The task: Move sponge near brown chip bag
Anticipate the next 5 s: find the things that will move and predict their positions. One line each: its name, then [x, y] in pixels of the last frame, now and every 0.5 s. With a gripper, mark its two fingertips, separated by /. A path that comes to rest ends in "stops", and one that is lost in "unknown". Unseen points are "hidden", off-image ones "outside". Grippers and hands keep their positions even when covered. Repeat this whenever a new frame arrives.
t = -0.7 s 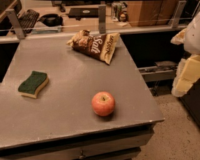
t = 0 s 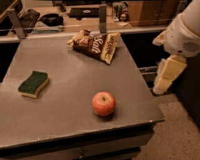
green and yellow sponge: [33, 84] [33, 84] [33, 84] [33, 84] [33, 84] [33, 84] [33, 84] [33, 85] [34, 84] [41, 81] [58, 76]
robot gripper: [157, 92]/[154, 42] [119, 87]/[117, 42] [81, 82]/[80, 42] [76, 83]/[76, 43] [56, 88]/[60, 49] [38, 94]/[46, 57] [31, 98]/[41, 63] [27, 98]/[38, 70] [27, 95]/[39, 73] [34, 91]/[46, 71] [52, 86]/[62, 65]

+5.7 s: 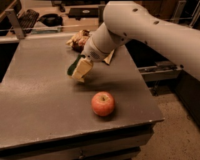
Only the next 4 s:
green and yellow sponge: [80, 68] [99, 65] [109, 63] [110, 64] [110, 65] [112, 65] [115, 65] [117, 67] [117, 67]
robot gripper: [75, 78]/[84, 58] [94, 74]/[103, 54] [103, 71]/[112, 52] [104, 71]/[113, 53] [105, 72]/[114, 54] [106, 72]/[115, 54] [109, 72]/[120, 48] [115, 73]/[127, 41] [120, 77]/[131, 40]

